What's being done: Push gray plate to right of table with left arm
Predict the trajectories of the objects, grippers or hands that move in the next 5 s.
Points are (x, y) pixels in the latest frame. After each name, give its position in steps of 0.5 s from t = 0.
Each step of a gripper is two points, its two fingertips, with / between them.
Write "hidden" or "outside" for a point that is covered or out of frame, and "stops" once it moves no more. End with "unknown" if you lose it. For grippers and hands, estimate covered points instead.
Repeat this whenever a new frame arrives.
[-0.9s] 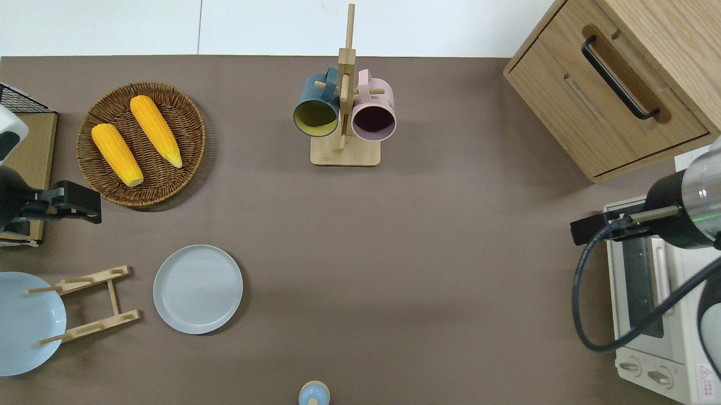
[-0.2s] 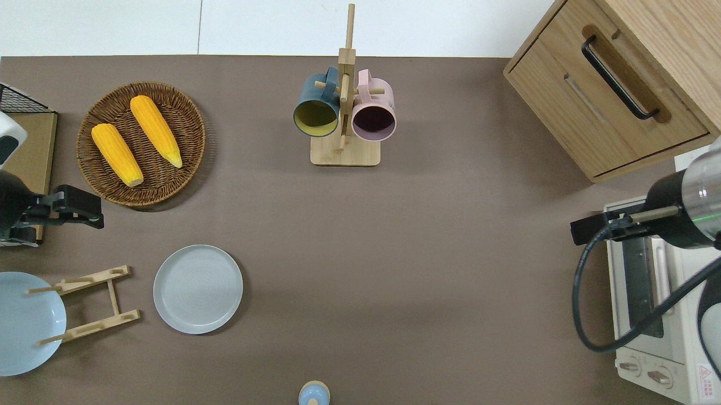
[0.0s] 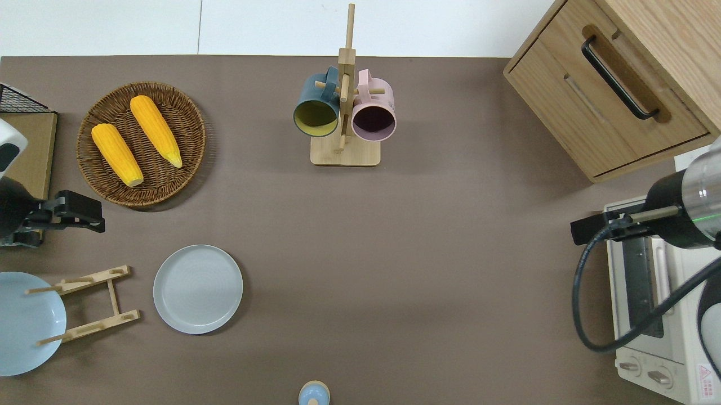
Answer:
gray plate: (198, 289) (198, 289) (198, 289) (198, 289) (198, 289) (197, 289) (193, 287) (195, 285) (201, 281) (228, 276) (267, 270)
robot's left gripper: (101, 227)/(40, 241) (117, 254)/(63, 269) (144, 265)/(97, 278) (166, 275)/(124, 286) (175, 284)/(136, 293) (165, 290)/(138, 294) (153, 292)/(151, 292) (153, 292)/(152, 292) (155, 291)/(154, 292) (190, 286)/(189, 286) (231, 285)/(230, 286)

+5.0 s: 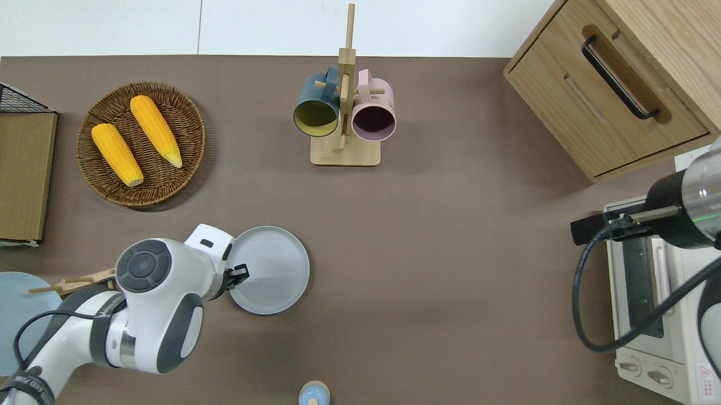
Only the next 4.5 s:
gray plate: (267, 270) (324, 276) (374, 280) (404, 270) (409, 269) stops
robot's left gripper: (231, 285)/(230, 286) (290, 295)/(288, 296) (343, 303)/(342, 304) (376, 296)/(376, 297) (390, 292)/(379, 302) (401, 278)/(370, 305) (354, 257)/(315, 282) (265, 240)/(214, 259) (192, 222)/(136, 237) (149, 214)/(91, 221)

